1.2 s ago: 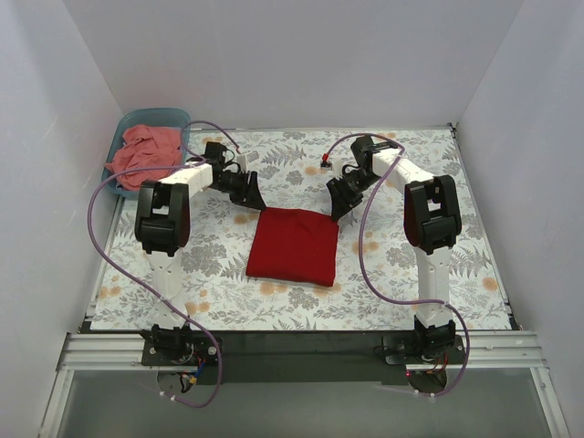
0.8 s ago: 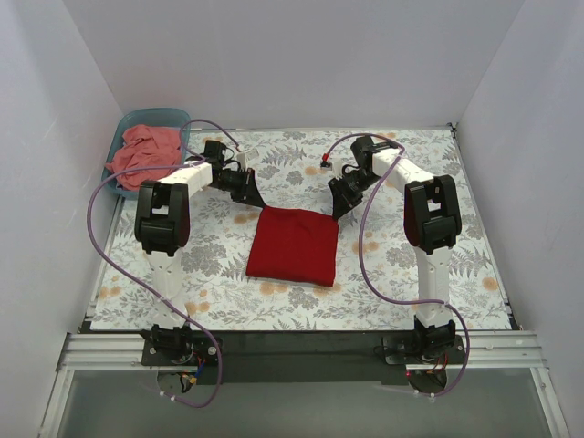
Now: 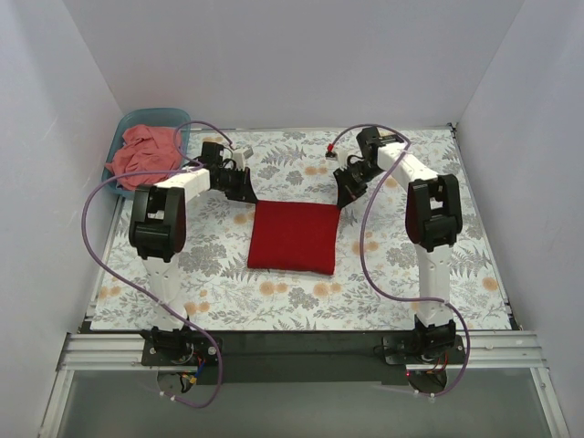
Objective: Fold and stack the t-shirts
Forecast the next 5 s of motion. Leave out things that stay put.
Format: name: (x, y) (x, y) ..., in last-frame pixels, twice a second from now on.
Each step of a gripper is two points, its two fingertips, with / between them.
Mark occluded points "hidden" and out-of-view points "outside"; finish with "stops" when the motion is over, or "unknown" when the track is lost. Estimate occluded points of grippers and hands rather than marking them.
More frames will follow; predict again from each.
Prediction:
folded dark red t-shirt: (294, 237) (296, 228) (296, 228) (296, 228) (296, 228) (301, 230) (341, 231) (418, 218) (434, 207) stops
robot's left gripper: (257, 201)/(258, 201) (249, 192)/(259, 191) (280, 234)/(287, 226) (273, 247)/(278, 233) (248, 206)/(263, 199) (213, 190)/(235, 182) (212, 192)/(235, 186) (214, 190)/(237, 183) (215, 190)/(238, 183) (213, 184)/(236, 179) (211, 184)/(234, 179)
robot's right gripper: (338, 208)/(338, 208) (333, 198)/(347, 187) (307, 224)/(317, 229) (312, 231)/(320, 245) (315, 198)/(337, 197) (284, 225)/(308, 215) (342, 233)/(364, 222) (419, 220)/(440, 210) (431, 192)/(451, 180) (435, 215)/(464, 209) (422, 252)/(449, 248)

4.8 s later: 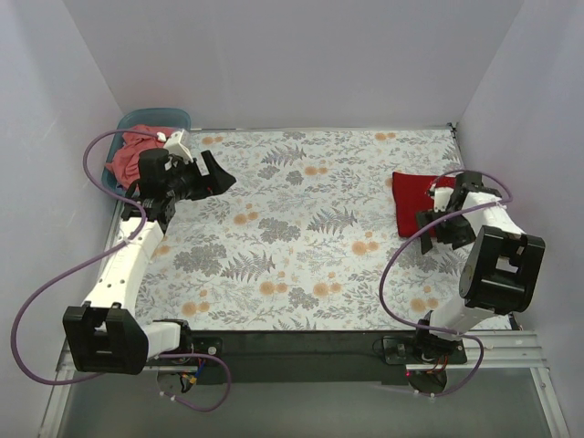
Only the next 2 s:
folded dark red t-shirt: (435, 206) (434, 203) (431, 183) (432, 162) (433, 154)
robot's right gripper: (424, 252)/(452, 248) (421, 243)/(448, 239) (421, 215)/(446, 212) (419, 190)/(444, 190) (418, 181)/(443, 181)

